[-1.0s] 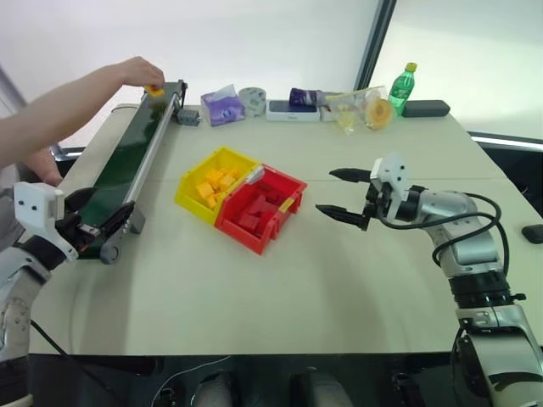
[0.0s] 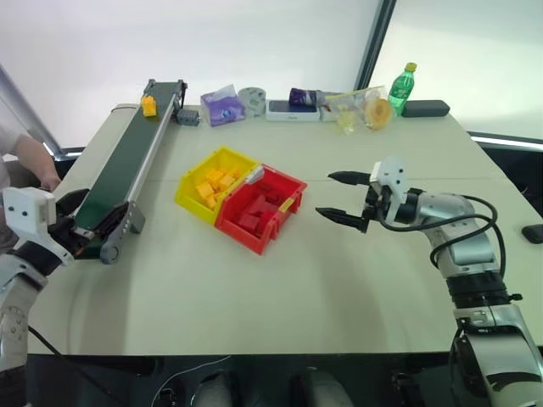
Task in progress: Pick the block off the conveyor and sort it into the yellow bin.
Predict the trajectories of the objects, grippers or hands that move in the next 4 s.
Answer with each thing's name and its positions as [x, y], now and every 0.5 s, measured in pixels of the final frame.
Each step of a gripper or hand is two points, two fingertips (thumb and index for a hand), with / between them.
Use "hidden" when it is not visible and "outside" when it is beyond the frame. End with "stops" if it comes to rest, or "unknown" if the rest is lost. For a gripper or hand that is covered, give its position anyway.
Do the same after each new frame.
yellow toy block: [148, 106] [139, 121] [132, 138] [122, 158] [106, 181] [102, 199] [185, 155] [209, 173] [212, 181]
left gripper: [90, 189]/[128, 203] [38, 208]/[87, 210] [29, 234]/[81, 231] [47, 218]/[96, 216] [70, 190]/[111, 189] [87, 198]/[114, 196] [171, 155]/[196, 153] [203, 152]/[231, 158] [210, 146]/[240, 158]
hand on the left: [60, 181]/[53, 194] [49, 192]/[39, 206] [48, 192]/[38, 204] [50, 191]/[41, 203] outside outside [48, 192]/[39, 205] [46, 195]/[37, 208] [41, 198]/[31, 211]

